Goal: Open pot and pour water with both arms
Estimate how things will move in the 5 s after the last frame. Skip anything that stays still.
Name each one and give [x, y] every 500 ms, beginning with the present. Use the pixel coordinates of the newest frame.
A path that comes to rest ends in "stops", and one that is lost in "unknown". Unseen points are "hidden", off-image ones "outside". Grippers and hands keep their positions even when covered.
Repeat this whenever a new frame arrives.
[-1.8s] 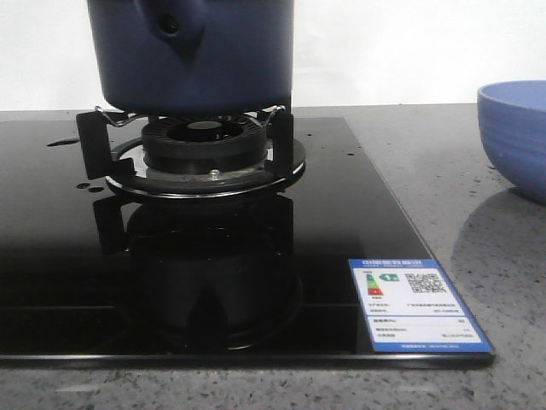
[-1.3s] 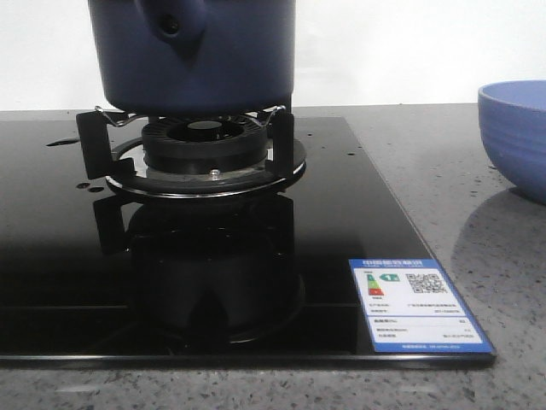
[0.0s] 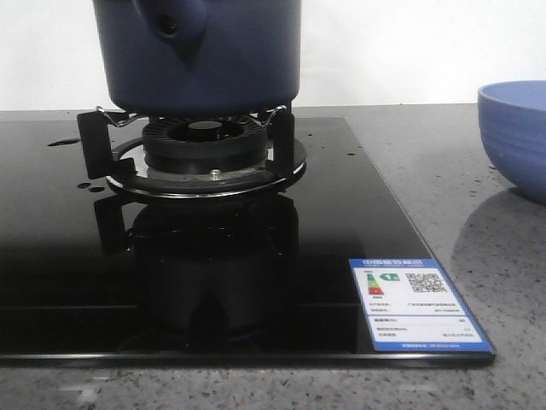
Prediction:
light blue bowl: [519, 137] [519, 137] [519, 137] [519, 137] [519, 137] [518, 136] [511, 96] hidden hidden hidden hidden

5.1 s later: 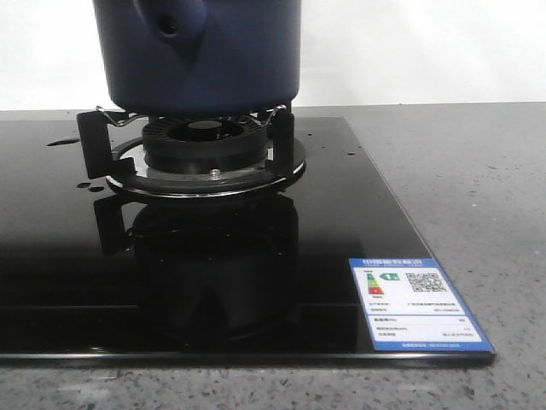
light blue bowl: hidden hidden hidden hidden hidden hidden hidden [515, 139] [520, 143] [524, 146] [524, 146]

